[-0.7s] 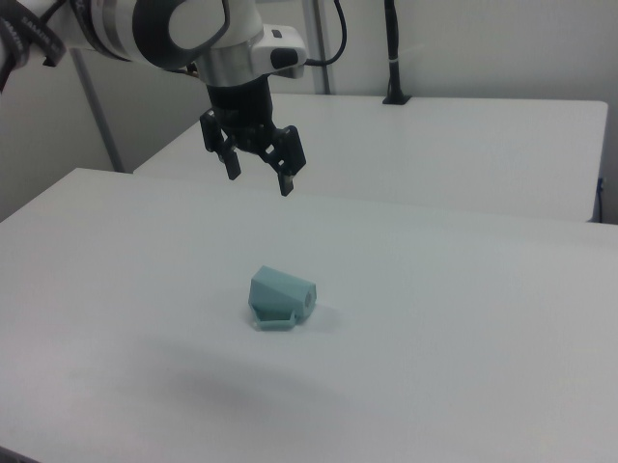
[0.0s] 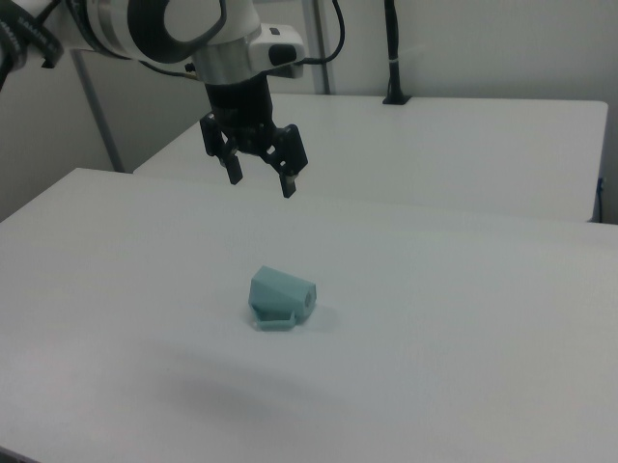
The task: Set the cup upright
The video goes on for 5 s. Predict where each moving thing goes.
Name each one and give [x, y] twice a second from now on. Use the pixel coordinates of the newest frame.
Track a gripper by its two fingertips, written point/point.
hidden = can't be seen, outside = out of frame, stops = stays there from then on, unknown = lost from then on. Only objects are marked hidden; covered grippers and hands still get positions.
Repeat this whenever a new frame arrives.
teal hexagonal mug: [281, 297] [281, 297] [281, 297] [281, 297] [281, 297] [282, 297] [284, 298] [281, 292] [271, 278] [253, 270] [231, 266]
gripper: [290, 191]/[241, 179] [286, 190]/[238, 178] [253, 187]/[213, 189] [231, 205]/[204, 225] [233, 234]/[214, 263] [254, 254]/[240, 283] [273, 255]/[262, 281] [275, 271]/[273, 274] [274, 267]/[273, 269] [230, 223]/[228, 224] [224, 233]/[222, 233]

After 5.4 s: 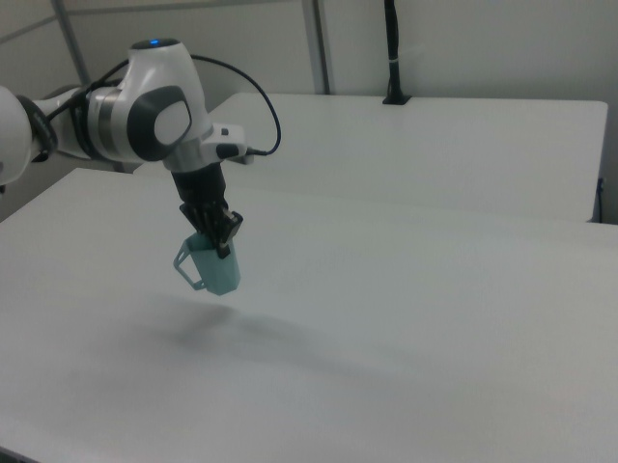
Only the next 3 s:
teal hexagonal mug: [212, 263] [214, 283] [215, 289] stops
gripper: [225, 255]/[223, 255] [227, 275]/[226, 274] [228, 281]/[226, 280] [227, 287]/[223, 285] [238, 273]/[210, 259] [249, 222]/[215, 205] [272, 195]/[226, 182]

